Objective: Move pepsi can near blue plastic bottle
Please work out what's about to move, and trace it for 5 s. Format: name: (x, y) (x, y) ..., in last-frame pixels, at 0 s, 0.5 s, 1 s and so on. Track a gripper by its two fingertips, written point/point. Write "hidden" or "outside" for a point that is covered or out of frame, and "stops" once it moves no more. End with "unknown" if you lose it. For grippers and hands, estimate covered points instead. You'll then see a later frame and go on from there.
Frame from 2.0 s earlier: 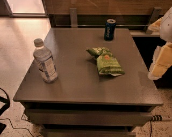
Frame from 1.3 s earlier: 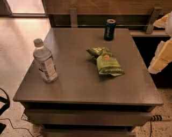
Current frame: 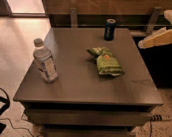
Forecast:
robot gripper: (140, 45)/(165, 13) (138, 44)/(163, 13) (131, 37)/(157, 10) (125, 32)/(149, 10) (120, 30)/(142, 12) (113, 33)/(134, 16) (106, 35)/(125, 21) (104, 34)/(121, 21) (103, 31)/(115, 22) (103, 31)/(113, 23) (104, 30)/(111, 23)

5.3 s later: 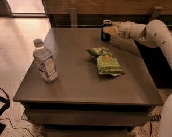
blue pepsi can: (106, 31) (105, 28) (105, 26) (99, 28) (88, 35) (78, 44) (82, 47) (89, 50) (87, 55) (79, 60) (76, 60)
robot gripper: (104, 30)/(110, 24) (102, 27)/(109, 20) (101, 25)/(108, 17) (94, 27)/(103, 19) (81, 35)/(92, 26) (70, 44)/(83, 35) (74, 47)/(87, 37) (82, 50)/(94, 40) (81, 56)/(91, 45) (74, 60)/(83, 50) (70, 61)/(80, 51)

